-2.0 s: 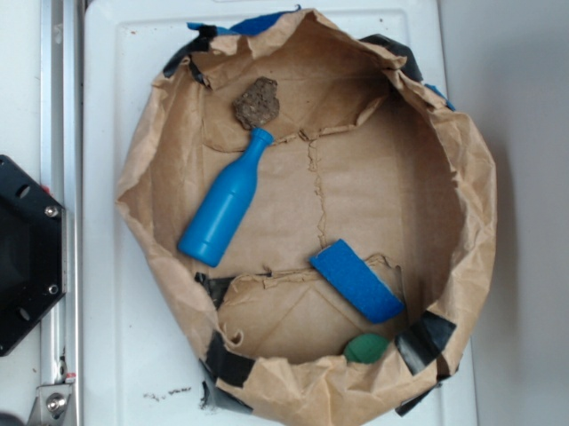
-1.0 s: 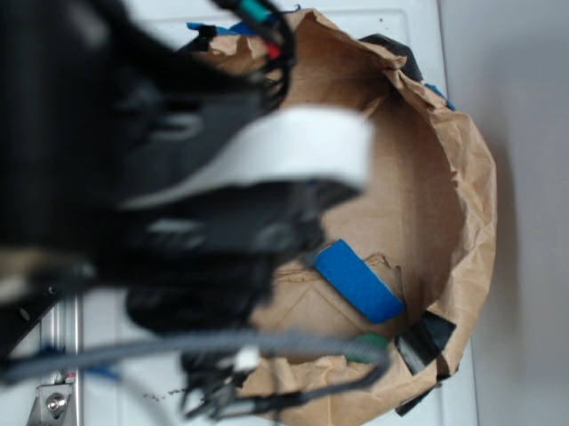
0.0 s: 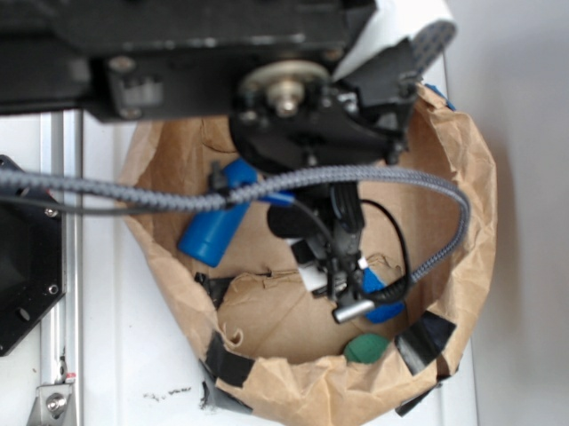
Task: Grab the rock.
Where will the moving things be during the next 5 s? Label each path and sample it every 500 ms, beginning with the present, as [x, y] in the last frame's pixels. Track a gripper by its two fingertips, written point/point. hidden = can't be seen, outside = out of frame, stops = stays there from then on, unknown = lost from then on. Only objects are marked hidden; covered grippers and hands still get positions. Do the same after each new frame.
robot's right gripper: [281, 144]/[329, 240] [256, 139]/[318, 205] [251, 139]/[320, 195] [256, 130]/[334, 167] [290, 117]/[371, 137] [278, 119]/[358, 139] [251, 119]/[332, 141] [224, 124]/[301, 143] [227, 116]/[303, 132] [231, 105]/[307, 114] [201, 113]/[277, 119]

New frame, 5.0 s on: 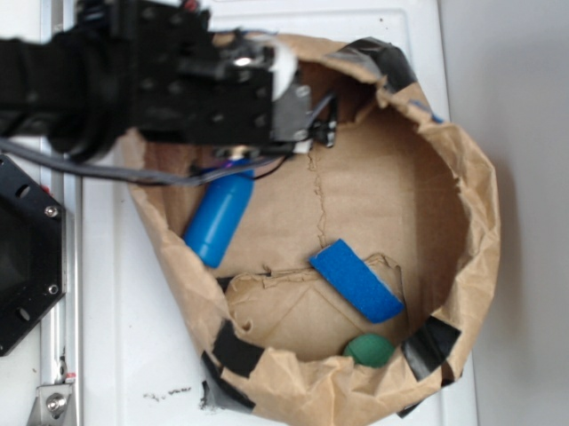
robot's right gripper: [201, 113]/[277, 119] [174, 118]/[251, 123] [205, 104]/[277, 105] [219, 103]/[269, 102] [220, 102]/[269, 102] [217, 103]/[272, 102] [212, 99]/[283, 97] [217, 94]/[288, 88] [223, 90]/[284, 82] [227, 90]/[279, 83] [230, 100]/[283, 104]

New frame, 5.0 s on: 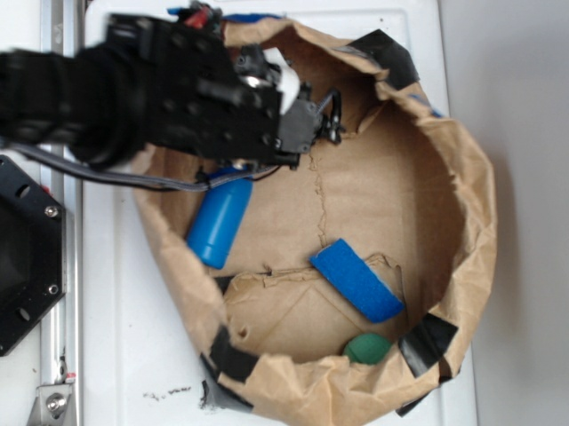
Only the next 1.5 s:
blue plastic bottle: [224, 204] [224, 251] [217, 243] [214, 240]
robot's right gripper: [230, 100]/[283, 104] [242, 157]/[295, 188] [351, 175]/[393, 228] [338, 167]/[368, 229]

